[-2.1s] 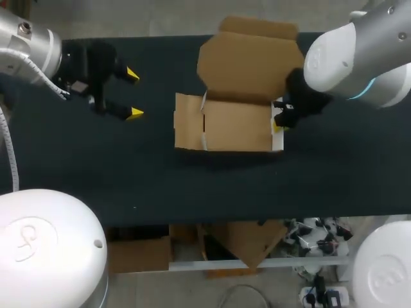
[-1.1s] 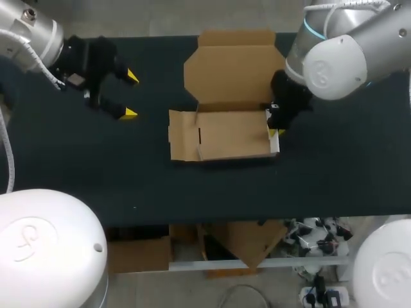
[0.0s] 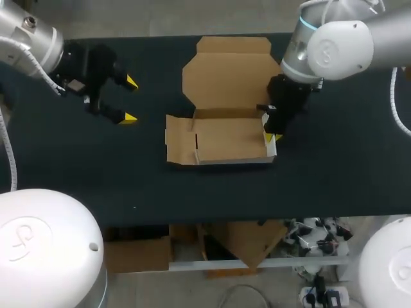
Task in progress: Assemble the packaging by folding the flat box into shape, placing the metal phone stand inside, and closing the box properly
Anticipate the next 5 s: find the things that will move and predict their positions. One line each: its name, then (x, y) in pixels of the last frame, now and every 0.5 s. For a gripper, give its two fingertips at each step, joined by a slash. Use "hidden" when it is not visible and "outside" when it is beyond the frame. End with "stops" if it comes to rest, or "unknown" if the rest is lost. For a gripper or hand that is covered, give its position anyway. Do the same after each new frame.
cardboard box: (226, 105) (222, 113) (220, 119) stops
right gripper: (268, 142)/(274, 142) (267, 148)/(273, 147) (265, 152)/(271, 151) (265, 153)/(271, 152) (264, 154)/(270, 153) stops

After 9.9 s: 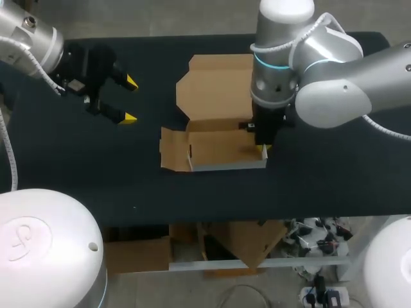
left gripper: (138, 88)/(137, 119) (134, 93)/(141, 120) (132, 115)/(152, 131) (131, 139)/(160, 141) (143, 148)/(171, 134) (147, 152)/(172, 143) (154, 153)/(175, 145) (162, 153)/(174, 149) (169, 149)/(177, 146) (177, 144)/(181, 141) (178, 141)/(181, 139)

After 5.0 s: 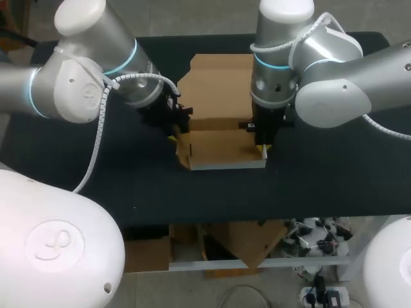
left gripper: (178, 141)/(181, 139) (167, 138)/(185, 135) (146, 139)/(166, 133) (140, 144)/(155, 139) (139, 148)/(150, 144) (146, 151)/(153, 148) (153, 153)/(156, 152) (158, 154)/(160, 153) (161, 155)/(163, 153) (158, 154)/(160, 153) (152, 154)/(155, 152)

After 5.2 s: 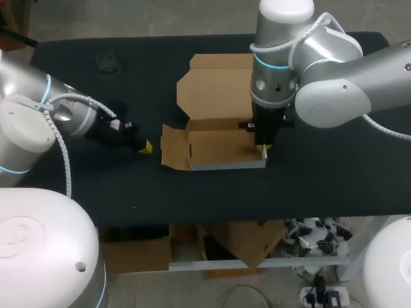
left gripper: (150, 153)/(152, 152) (149, 155)/(151, 154) (154, 158)/(157, 156) (163, 159)/(165, 157) (166, 158)/(169, 155) (169, 156)/(172, 153) (172, 155)/(175, 151) (174, 154)/(177, 151) (175, 154)/(179, 150) (178, 154)/(181, 150) (180, 155)/(184, 149)

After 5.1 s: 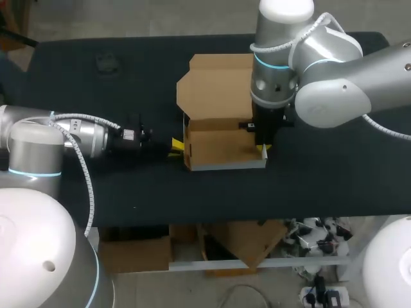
left gripper: (180, 155)/(184, 149) (183, 154)/(187, 147) (186, 153)/(190, 146) (188, 152)/(192, 145) (185, 150)/(191, 142) (185, 148)/(191, 141) (185, 148)/(193, 141) (186, 147)/(195, 141) stops

